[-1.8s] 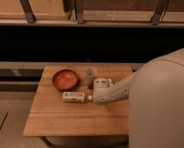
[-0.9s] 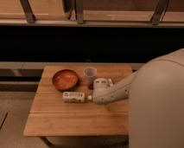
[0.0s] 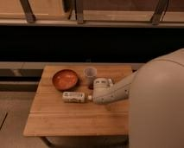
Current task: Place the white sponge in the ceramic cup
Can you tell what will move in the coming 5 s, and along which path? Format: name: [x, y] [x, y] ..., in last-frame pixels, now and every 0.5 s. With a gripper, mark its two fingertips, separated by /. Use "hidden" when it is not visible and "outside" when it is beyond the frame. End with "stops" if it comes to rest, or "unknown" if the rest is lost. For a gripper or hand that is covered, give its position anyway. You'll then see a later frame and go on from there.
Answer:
robot's right gripper: [107, 108]/[101, 90] [107, 106]/[100, 88] [105, 106]/[100, 87] [103, 108]/[95, 91] [101, 108]/[93, 92] [106, 103]/[97, 87] [105, 105]/[97, 89] [102, 104]/[99, 96] [101, 101]/[101, 100] [103, 99]/[102, 98] [104, 96]/[103, 95]

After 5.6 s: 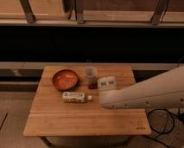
pale blue-white sponge: hidden hidden [99, 79] [96, 72] [94, 67] [94, 69] [92, 72] [91, 74] stops
robot's right gripper: [106, 91]/[105, 90] [101, 88]/[100, 87] [101, 85]/[100, 84] [100, 80]/[100, 79] [96, 72]/[95, 71] [99, 74]/[98, 73] [98, 77]/[97, 76] [98, 77]/[96, 75] [99, 80]/[89, 69] [100, 82]/[88, 69] [101, 81]/[89, 68]

